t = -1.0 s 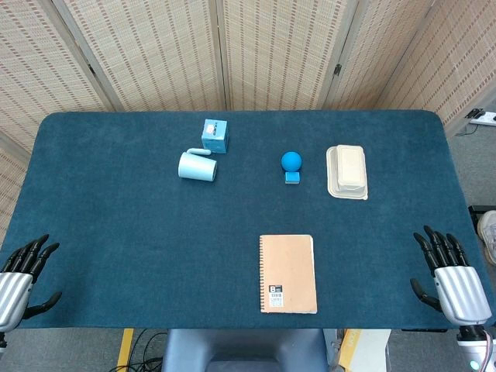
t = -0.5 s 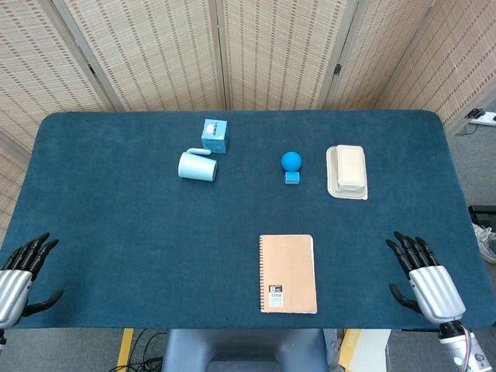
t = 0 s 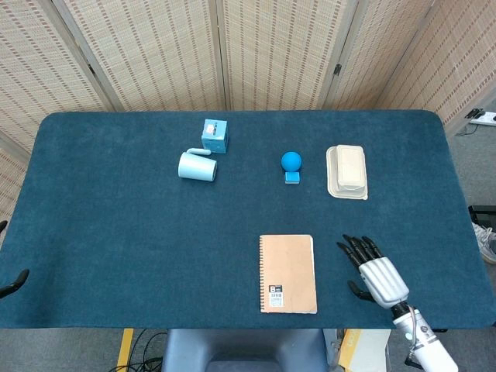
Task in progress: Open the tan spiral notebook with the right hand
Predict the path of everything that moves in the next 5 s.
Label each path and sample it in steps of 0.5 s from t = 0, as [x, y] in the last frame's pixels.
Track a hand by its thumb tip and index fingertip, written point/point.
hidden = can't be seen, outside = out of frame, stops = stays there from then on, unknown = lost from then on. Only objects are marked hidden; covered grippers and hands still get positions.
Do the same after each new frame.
tan spiral notebook: [288, 274] [288, 274] [288, 274] [287, 274] [284, 273] [272, 271] [247, 266] [237, 264] [220, 262] stops
left robot hand: [28, 270]/[6, 222] [13, 267]/[0, 219] [9, 267]/[0, 219] outside outside outside outside outside outside outside outside
right robot hand: [349, 281]/[338, 243] [328, 280]/[313, 241] [319, 278]/[303, 241] [314, 278]/[298, 241] [311, 277]/[295, 240] [299, 274]/[282, 236] [264, 266]/[244, 229] [218, 253]/[194, 216] [211, 246]/[189, 209] [289, 257]/[279, 216] [368, 268]/[369, 224]

